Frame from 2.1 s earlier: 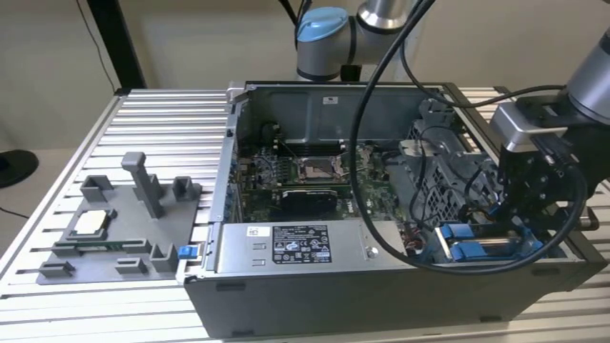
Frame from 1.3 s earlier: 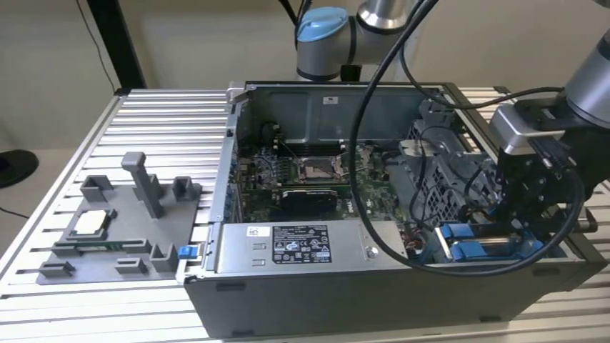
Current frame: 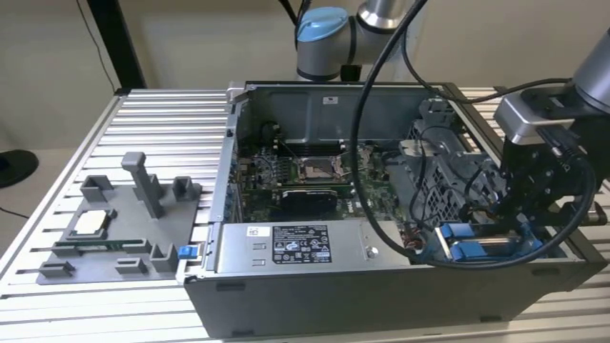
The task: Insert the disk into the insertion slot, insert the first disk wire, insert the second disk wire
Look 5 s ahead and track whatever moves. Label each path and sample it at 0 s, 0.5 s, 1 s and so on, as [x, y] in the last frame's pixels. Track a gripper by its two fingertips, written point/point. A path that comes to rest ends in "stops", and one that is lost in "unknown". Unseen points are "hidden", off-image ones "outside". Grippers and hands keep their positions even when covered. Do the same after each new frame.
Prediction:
gripper: [495, 183]/[532, 240] [499, 177]/[538, 234] [497, 173]/[535, 228] [501, 163]/[540, 218] [500, 158]/[538, 211] [495, 153]/[531, 204] [499, 158]/[538, 207] [497, 158]/[535, 207] [495, 158]/[533, 207] [494, 161]/[533, 209] [494, 163]/[533, 210]

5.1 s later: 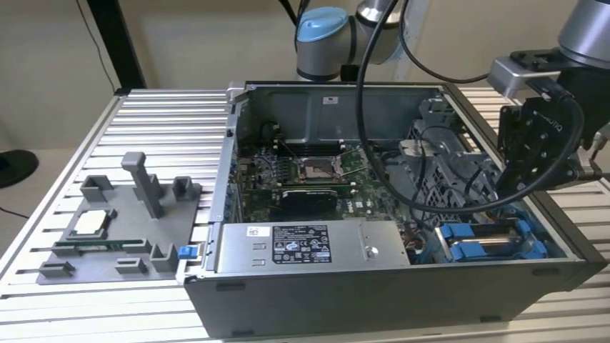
gripper: [493, 163]/[533, 210] [493, 163]/[533, 210] [493, 162]/[532, 208] [493, 162]/[532, 208] [506, 190]/[506, 190] [506, 190]/[506, 190] [506, 190]/[506, 190] [504, 191]/[504, 191] [502, 193]/[502, 193] [496, 195]/[496, 195] [492, 198]/[492, 198]

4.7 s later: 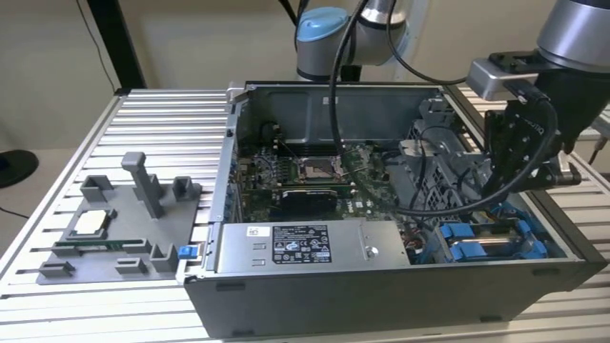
black disk power cable: [470, 187] [471, 192] [473, 197] stops
gripper: [493, 196]/[493, 196] [494, 200]/[494, 200] [498, 206]/[498, 206] [498, 210]/[498, 210] [493, 204]/[493, 204] [494, 205]/[494, 205] [497, 208]/[497, 208] stops

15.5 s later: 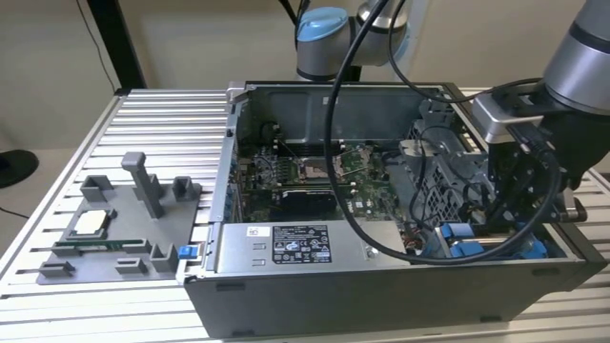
gripper: [497, 218]/[497, 218] [496, 217]/[496, 217] [495, 217]/[495, 217] [495, 218]/[495, 218] [495, 219]/[495, 219] [494, 222]/[494, 222] [493, 223]/[493, 223] [493, 223]/[493, 223] [483, 187]/[520, 242] [487, 180]/[527, 235] [494, 171]/[535, 226]

